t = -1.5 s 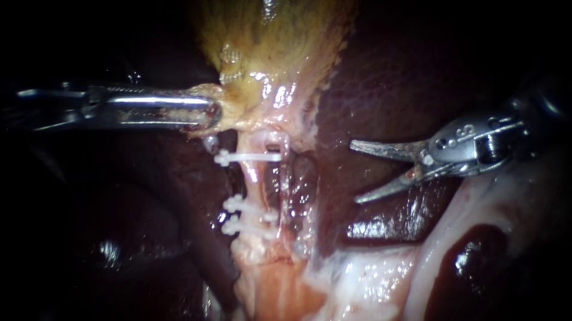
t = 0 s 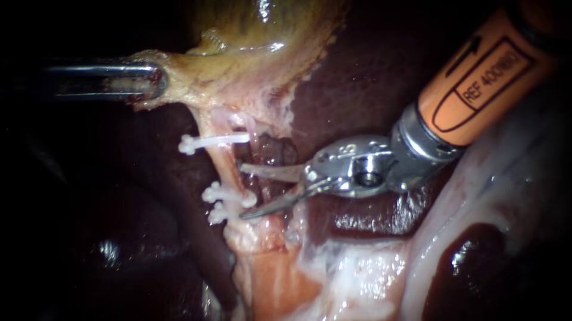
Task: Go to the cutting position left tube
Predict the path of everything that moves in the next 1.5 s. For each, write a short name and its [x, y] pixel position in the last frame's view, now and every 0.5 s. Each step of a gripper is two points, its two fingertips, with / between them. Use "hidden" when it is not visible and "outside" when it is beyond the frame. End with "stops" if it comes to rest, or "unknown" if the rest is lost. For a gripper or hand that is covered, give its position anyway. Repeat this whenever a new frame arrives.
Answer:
right gripper: [240, 168]/[241, 218] [228, 155]/[225, 200] [189, 154]/[185, 196] [164, 163]/[164, 204]

